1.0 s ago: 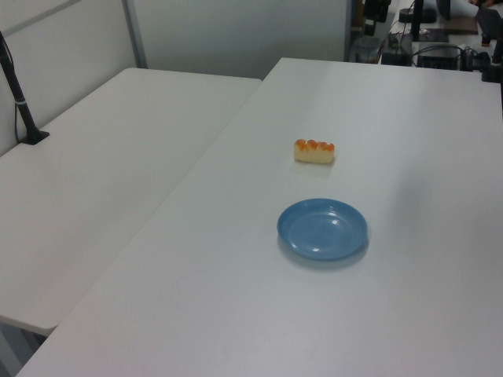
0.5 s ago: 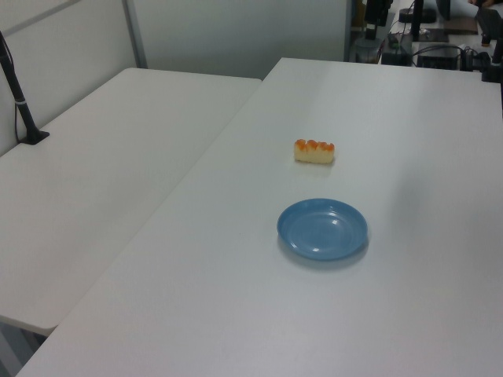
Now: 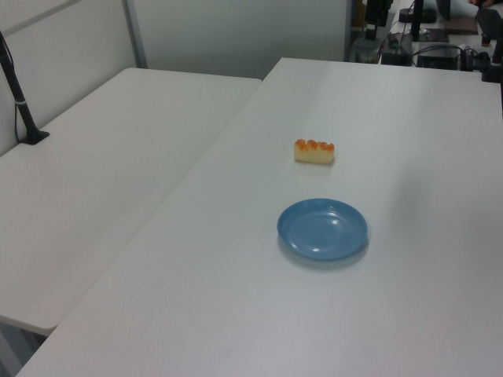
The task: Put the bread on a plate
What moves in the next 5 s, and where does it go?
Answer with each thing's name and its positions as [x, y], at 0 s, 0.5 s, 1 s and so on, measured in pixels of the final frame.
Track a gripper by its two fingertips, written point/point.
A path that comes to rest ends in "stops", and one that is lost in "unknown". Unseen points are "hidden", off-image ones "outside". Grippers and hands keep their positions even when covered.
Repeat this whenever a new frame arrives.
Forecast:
bread roll with orange top: [314, 152] [314, 152] [314, 152] [314, 152] [314, 152] [314, 152] [314, 152] [314, 152] [313, 150] [307, 145] [308, 165]
gripper: [381, 26]/[370, 39] [381, 26]/[370, 40] [379, 28]/[369, 42] [373, 40]/[363, 54] [343, 79]/[332, 93] [323, 109]/[313, 124] [321, 129]/[312, 144] [320, 137]/[311, 154] [318, 147]/[312, 158] [309, 138]/[304, 149] [308, 156]/[300, 169]

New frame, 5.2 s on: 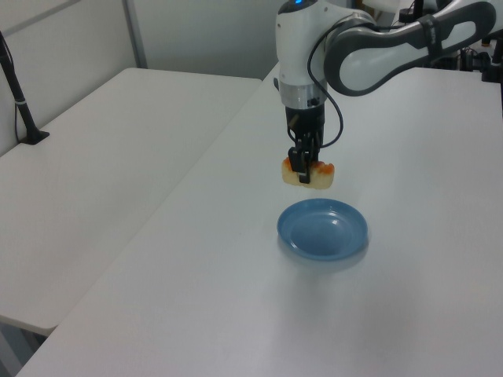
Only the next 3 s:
bread roll with orange top: [308, 173] [319, 193] [318, 208] [319, 221] [318, 227] stops
gripper: [313, 167]/[305, 181] [328, 185]/[320, 199] [321, 202]/[311, 216] [326, 207]/[316, 223] [328, 204]/[314, 224] [340, 109]/[321, 128] [375, 26]/[364, 41]

